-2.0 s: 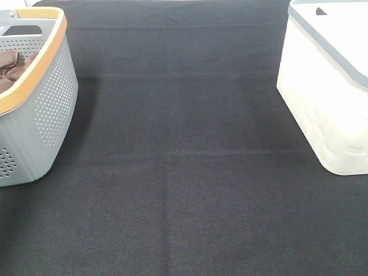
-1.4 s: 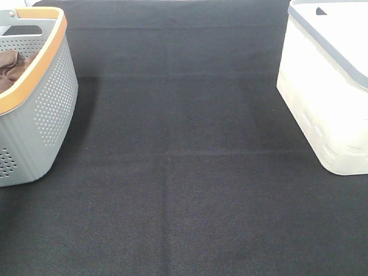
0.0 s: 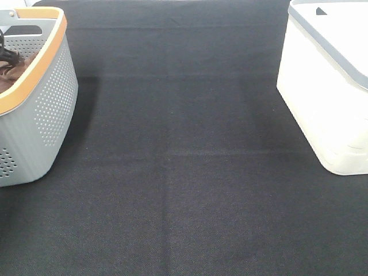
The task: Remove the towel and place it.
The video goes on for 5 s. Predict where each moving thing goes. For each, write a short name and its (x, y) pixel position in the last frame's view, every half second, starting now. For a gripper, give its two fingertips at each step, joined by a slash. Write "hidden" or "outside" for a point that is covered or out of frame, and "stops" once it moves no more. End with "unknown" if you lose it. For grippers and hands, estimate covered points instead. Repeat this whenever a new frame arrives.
brown towel: (5, 82) (4, 80) (4, 78) (3, 69) (10, 45) (28, 26) (47, 14) (92, 18) (150, 29) (176, 40) (189, 51)
right gripper: outside outside outside outside outside outside outside (341, 107)/(341, 89) (272, 62)/(267, 45) (207, 53)/(198, 33) (145, 57)/(132, 33)

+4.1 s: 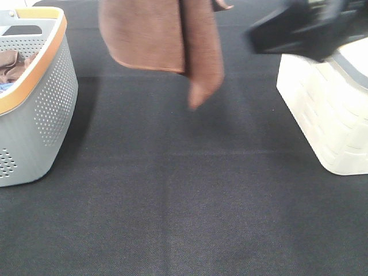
brown towel: (166, 32) (179, 43) (188, 51) (169, 42) (173, 47) (179, 45) (176, 49) (178, 48) (163, 45) (160, 53) (152, 57)
right gripper: (253, 49)/(247, 33) (191, 54)/(181, 33) (136, 56)/(123, 33) (128, 48)/(120, 27) (128, 46)/(120, 26) (127, 48)/(119, 28) (125, 50)/(119, 31) (122, 52)/(119, 33) (125, 44)/(122, 27) (125, 43)/(123, 28) (121, 46)/(119, 32)

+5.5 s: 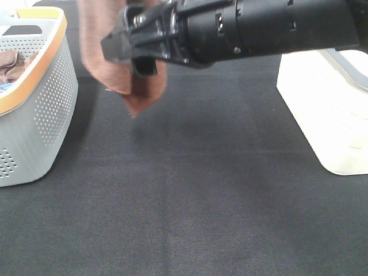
brown towel: (122, 46) (146, 51) (146, 54) (160, 54) (174, 55) (165, 56) (162, 56) (163, 54) (172, 51) (151, 58) (176, 51)
right gripper: (107, 54)/(105, 41) (84, 69)/(87, 48) (62, 87)/(72, 53) (87, 89)/(99, 57) (124, 81)/(139, 56) (128, 78)/(145, 53) (129, 83)/(150, 60) (140, 78)/(144, 69) (155, 49)/(154, 39) (158, 59)/(154, 50) (189, 44)/(185, 36)

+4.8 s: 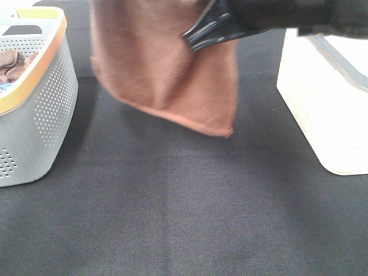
brown towel: (166, 59) (192, 39) (198, 34) (178, 52) (176, 80) (178, 100) (183, 109) (186, 128) (182, 133) (177, 138) (174, 142)
left gripper: outside outside outside (113, 16)/(119, 17) (112, 58)/(118, 57) (114, 92)/(121, 91) (117, 105)/(124, 105) (107, 130)/(115, 130) (97, 97)/(105, 95) (87, 64)/(95, 60) (79, 39)/(87, 34)
right gripper: (189, 44)/(185, 36) outside outside (215, 51)/(214, 45) (225, 95)/(226, 87) (238, 130)/(241, 120) (244, 148)/(248, 135) (243, 168)/(247, 150) (235, 164)/(237, 150) (227, 160)/(227, 149) (232, 168)/(231, 160)

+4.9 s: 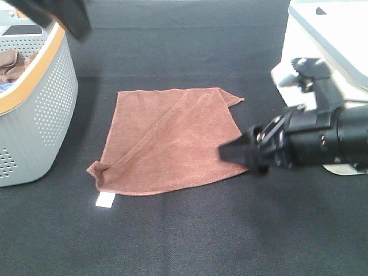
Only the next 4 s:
right gripper: (221, 156)/(220, 148) (263, 201)/(260, 190) (305, 245)/(301, 232) outside outside outside outside outside outside

